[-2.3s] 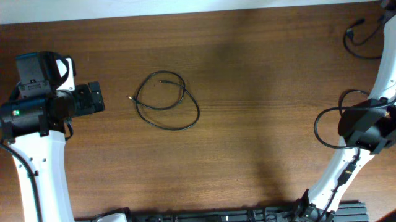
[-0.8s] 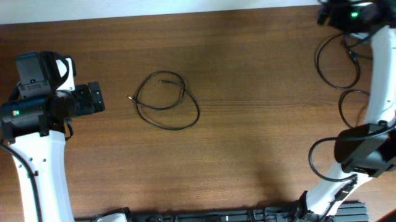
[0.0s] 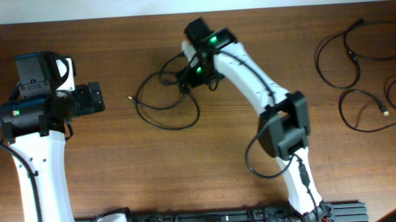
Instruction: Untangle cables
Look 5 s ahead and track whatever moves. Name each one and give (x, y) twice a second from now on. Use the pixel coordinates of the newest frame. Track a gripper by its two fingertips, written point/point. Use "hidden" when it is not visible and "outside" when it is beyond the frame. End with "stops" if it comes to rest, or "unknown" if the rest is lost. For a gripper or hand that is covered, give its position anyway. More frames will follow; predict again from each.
coiled black cable: (166, 101) (166, 101) (166, 101) (170, 108) (222, 84) (283, 87) (342, 108) (353, 122) (356, 134) (355, 138) (356, 140)
black cable with silver USB plug: (369, 110) (369, 110) (369, 110) (369, 110) (369, 110) (369, 110) (369, 111) (370, 116) (370, 121) stops
robot's right gripper: (181, 90)/(205, 80) (172, 102)/(195, 89) (171, 98)/(189, 87) (187, 89)/(187, 89) (230, 69)/(230, 69) (332, 61)/(332, 61) (388, 81)/(388, 81) outside (395, 150)/outside (362, 123)/(383, 149) (314, 93)/(340, 103)

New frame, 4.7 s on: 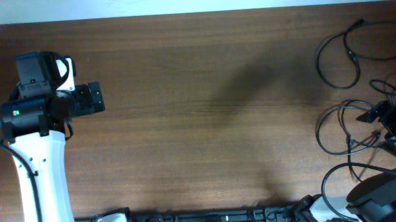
robot's left gripper: (60, 103)/(98, 95) (60, 103)/(98, 96) (60, 103)/(98, 95) (59, 105)/(98, 97) (62, 89)/(102, 84) (80, 92)/(117, 86) (91, 123)/(125, 116) (97, 135)/(128, 128) stops
robot's right gripper: (357, 117)/(377, 141) (283, 88)/(309, 90) (262, 92)/(287, 90) stops

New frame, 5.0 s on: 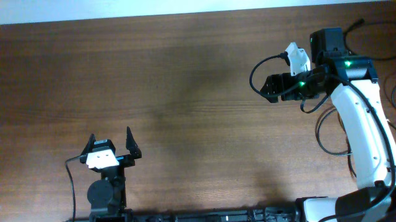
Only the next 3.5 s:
robot's right gripper: (262, 92)/(287, 90) (256, 82)/(281, 73) (257, 105)/(285, 90) (261, 124)/(288, 113) (276, 122)/(307, 117) (283, 120)/(314, 118) stops

